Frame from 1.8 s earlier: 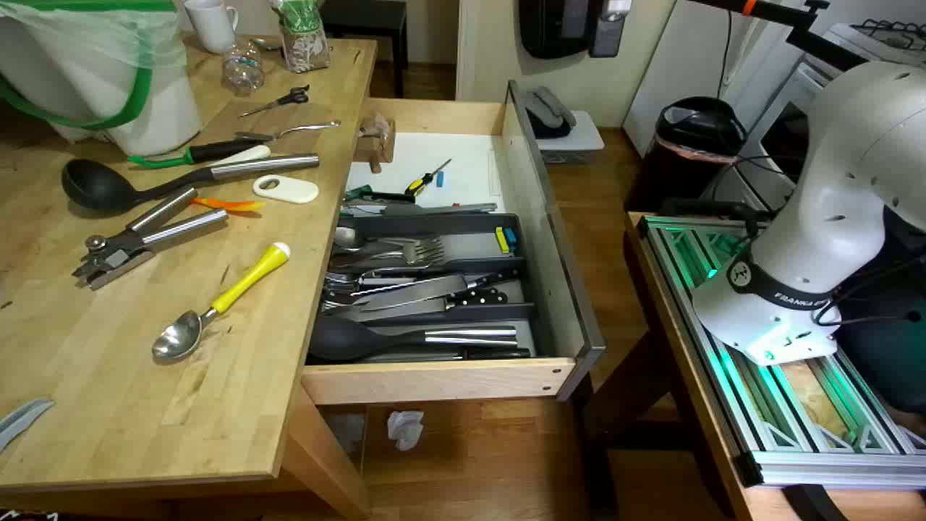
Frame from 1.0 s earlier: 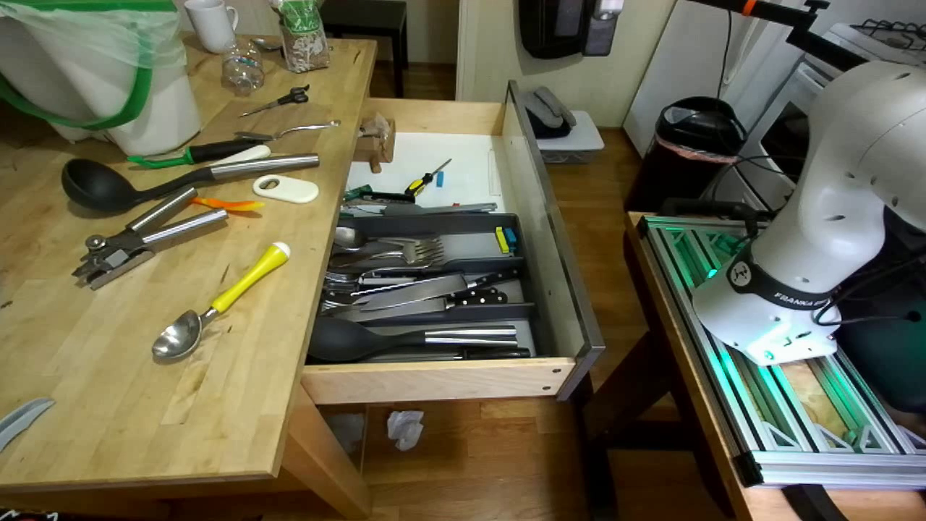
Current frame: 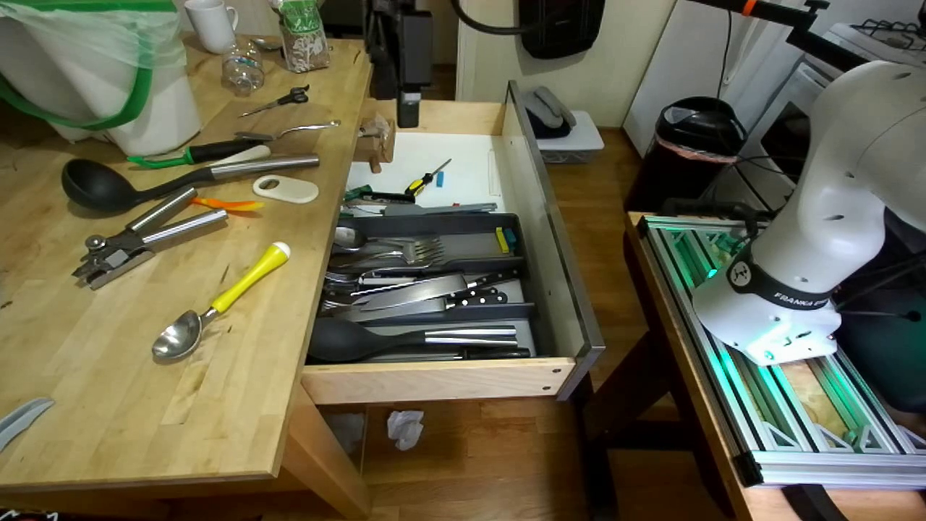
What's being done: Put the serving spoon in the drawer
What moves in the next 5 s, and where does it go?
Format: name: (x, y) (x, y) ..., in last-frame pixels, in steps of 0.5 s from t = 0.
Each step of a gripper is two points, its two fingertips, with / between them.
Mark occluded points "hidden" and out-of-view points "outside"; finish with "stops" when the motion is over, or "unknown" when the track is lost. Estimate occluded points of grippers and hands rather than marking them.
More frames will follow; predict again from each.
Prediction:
black ladle with steel handle: (179, 181) (179, 181) (179, 181) (179, 181) (179, 181) (179, 181) (179, 181) (179, 181) (209, 156) (254, 118) (373, 81)
gripper: (386, 99)/(409, 125) (292, 98)/(321, 127) (271, 106)/(296, 138) (271, 107)/(294, 139) (271, 125)/(288, 157) (241, 135)/(253, 168) (241, 153)/(245, 167) (240, 156)/(244, 171) (243, 147)/(244, 156) (287, 91)/(289, 97) (427, 23)/(432, 22)

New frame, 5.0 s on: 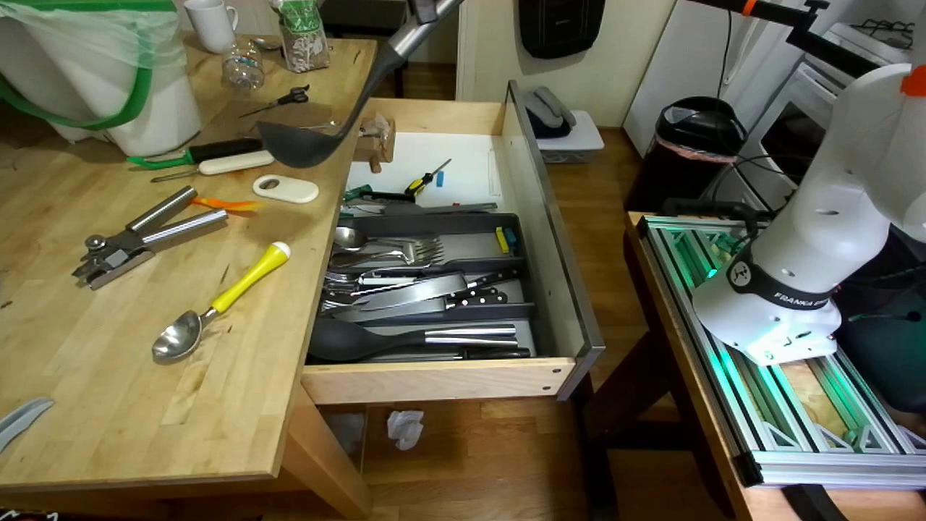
black ladle with steel handle: (373, 81) (448, 95) (437, 111) (498, 151) (487, 189) (466, 223) (441, 254) (410, 274) (404, 283) (406, 292) (407, 302)
gripper: (427, 23)/(432, 22) (490, 44)/(496, 41) (475, 69)/(480, 68) (529, 113)/(534, 115) (517, 155)/(522, 160) (507, 170)/(513, 176) (482, 215)/(488, 222) (447, 246)/(452, 255) (437, 254)/(443, 264) (452, 271)/(458, 280) (447, 273)/(452, 283)

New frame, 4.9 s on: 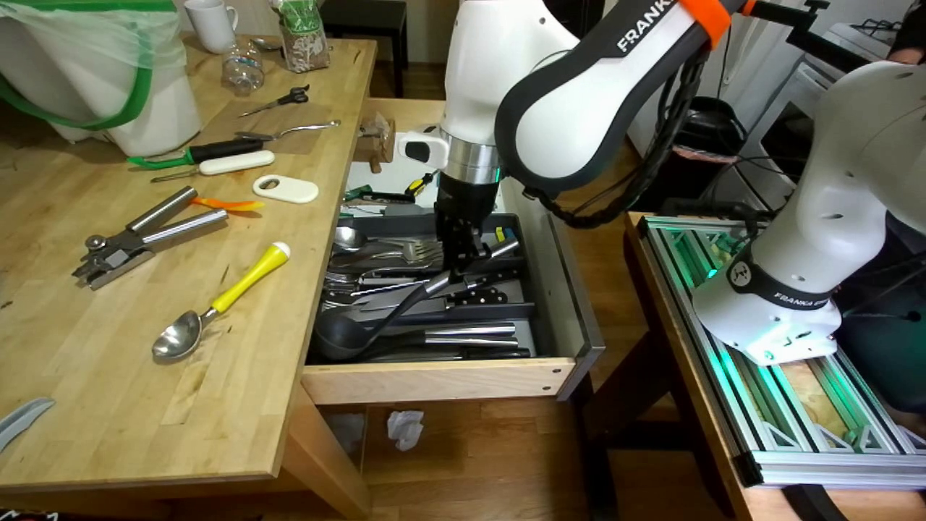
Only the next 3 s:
black ladle with steel handle: (408, 301) (402, 311) (402, 319) (405, 326) stops
gripper: (449, 272)/(455, 281) (438, 294)/(442, 304) (438, 308)/(442, 318) (450, 315)/(454, 324) (454, 314)/(464, 337) (458, 300)/(481, 338) (467, 182)/(492, 226)

